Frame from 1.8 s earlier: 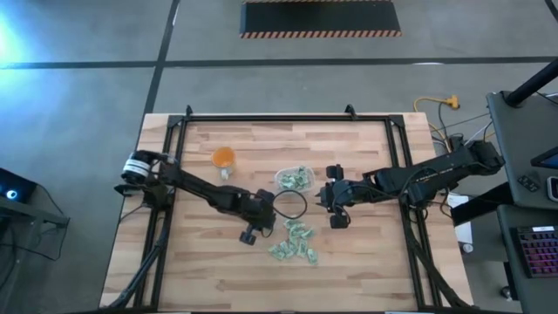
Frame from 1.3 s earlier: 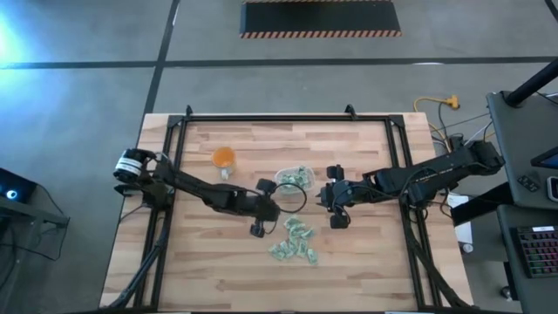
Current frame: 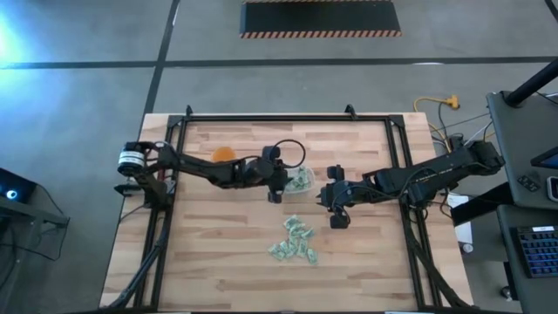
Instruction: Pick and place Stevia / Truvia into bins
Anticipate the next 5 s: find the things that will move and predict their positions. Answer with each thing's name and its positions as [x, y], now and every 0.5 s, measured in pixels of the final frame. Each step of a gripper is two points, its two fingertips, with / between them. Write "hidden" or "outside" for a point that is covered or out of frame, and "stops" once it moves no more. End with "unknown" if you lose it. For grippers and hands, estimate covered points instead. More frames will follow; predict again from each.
robot's left gripper: [293, 167]/[294, 176] [285, 181]/[285, 191] [283, 199]/[282, 209] [283, 202]/[282, 213] [282, 205]/[280, 215] [280, 205]/[279, 215] [278, 205]/[276, 215] [276, 209]/[274, 219] [272, 214]/[269, 224] stops
robot's right gripper: [318, 202]/[318, 198] [319, 203]/[319, 199] [319, 203]/[319, 199] [319, 203]/[319, 199] [322, 206]/[322, 202] [324, 217]/[324, 213] [324, 235]/[323, 231] [318, 238]/[317, 234] [314, 240]/[312, 236] [314, 243]/[313, 239] [314, 244]/[313, 240]

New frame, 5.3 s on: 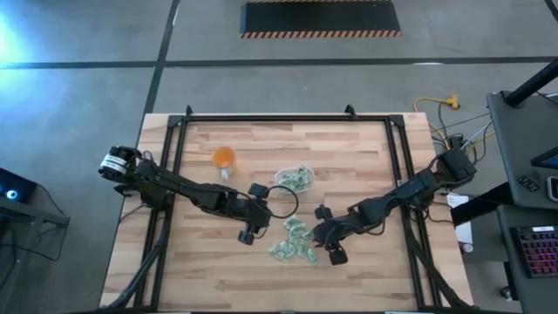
green sweetener packet: [312, 256] [312, 256] [312, 256] [312, 256] [312, 256] [310, 243] [306, 195] [304, 176] stops
robot's left gripper: [272, 214]/[269, 224] [272, 214]/[269, 224] [272, 214]/[269, 224] [272, 214]/[269, 224] [272, 214]/[269, 224] [272, 214]/[269, 224] [272, 214]/[269, 224] [272, 214]/[269, 224] [274, 212]/[271, 222] [273, 212]/[271, 222] [273, 234]/[269, 243]
robot's right gripper: [315, 246]/[313, 242] [318, 253]/[316, 249] [314, 251]/[312, 247] [315, 260]/[311, 251] [315, 258]/[312, 252] [311, 243]/[311, 243] [303, 183]/[303, 183] [302, 180]/[303, 175] [308, 183]/[309, 176] [315, 191]/[316, 184] [325, 218]/[324, 211]

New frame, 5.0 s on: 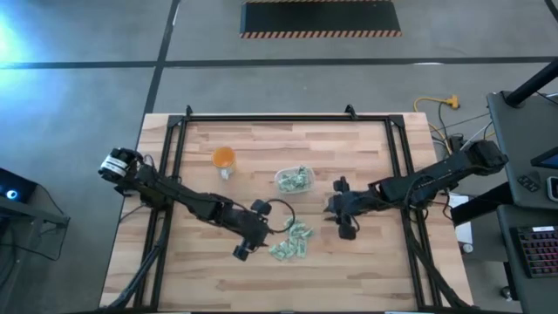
green sweetener packet: [276, 253] [276, 253] [276, 253] [278, 253] [284, 227] [290, 202] [293, 186] [293, 184] stops
robot's left gripper: [273, 234]/[269, 243] [278, 242]/[273, 252] [277, 246]/[273, 255] [276, 249]/[274, 252] [278, 242]/[278, 242] [285, 209]/[285, 209] [290, 175]/[290, 175] [287, 169]/[287, 175] [281, 174]/[281, 187] [272, 189]/[269, 202] [271, 189]/[269, 202]
robot's right gripper: [325, 218]/[324, 211] [327, 231]/[326, 225] [327, 231]/[326, 225] [328, 231]/[327, 225] [328, 231]/[327, 225] [327, 231]/[326, 226] [327, 229]/[326, 225] [327, 229]/[326, 225] [319, 233]/[318, 228] [305, 226]/[304, 222] [303, 226]/[302, 222]

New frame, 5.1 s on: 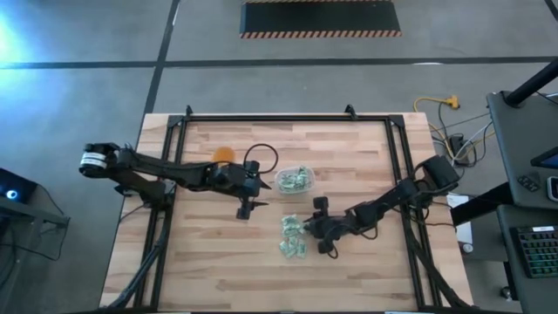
green sweetener packet: [305, 229] [307, 231] [309, 231] [308, 233] [308, 232] [308, 230] [309, 227] [309, 228] [308, 228] [309, 227] [309, 217]
robot's right gripper: [304, 226]/[304, 222] [306, 228]/[306, 226] [311, 236]/[311, 236] [310, 239]/[308, 231] [309, 234]/[308, 230] [309, 232]/[308, 229] [310, 229]/[310, 229] [310, 235]/[309, 232] [308, 231]/[307, 224] [309, 228]/[309, 226] [309, 221]/[309, 221]

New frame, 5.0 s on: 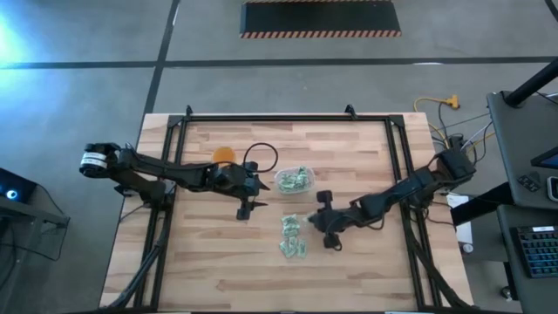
green sweetener packet: [309, 217] [305, 186] [302, 177] stops
robot's left gripper: [269, 190]/[268, 203] [269, 190]/[268, 203] [269, 190]/[268, 203] [269, 192]/[267, 205] [283, 218]/[278, 230] [287, 214]/[284, 226] [288, 214]/[285, 225] [291, 216]/[288, 226] [289, 218]/[287, 223] [284, 221]/[284, 221] [279, 229]/[279, 230]
robot's right gripper: [309, 221]/[309, 221] [307, 182]/[307, 182] [301, 185]/[301, 184] [303, 188]/[304, 181] [313, 209]/[312, 203] [318, 212]/[317, 207] stops

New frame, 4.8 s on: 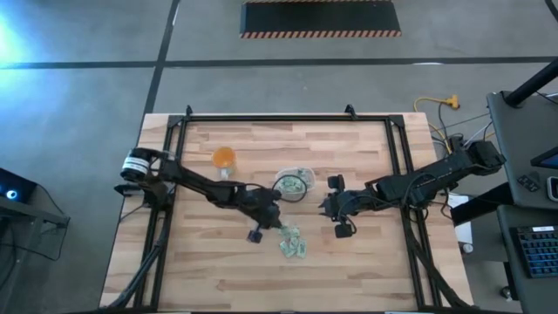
green sweetener packet: [282, 226] [283, 222] [284, 214] [290, 191] [297, 173] [297, 178] stops
green sweetener packet: [302, 249] [302, 249] [302, 249] [302, 249] [302, 249] [302, 249] [302, 249] [302, 249] [301, 248] [302, 241] [304, 230]
robot's left gripper: [283, 225]/[283, 226] [280, 227]/[279, 230] [284, 220]/[284, 220] [291, 193]/[291, 193] [299, 175]/[299, 175] [300, 171]/[299, 182] [277, 195]/[273, 209] [266, 208]/[261, 222] stops
robot's right gripper: [320, 213]/[319, 208] [320, 213]/[320, 208] [320, 213]/[320, 209] [320, 212]/[319, 209] [320, 212]/[320, 209] [318, 214]/[318, 208] [309, 242]/[306, 237] [302, 245]/[299, 240] [304, 250]/[300, 241] [307, 244]/[307, 244] [304, 199]/[304, 199]

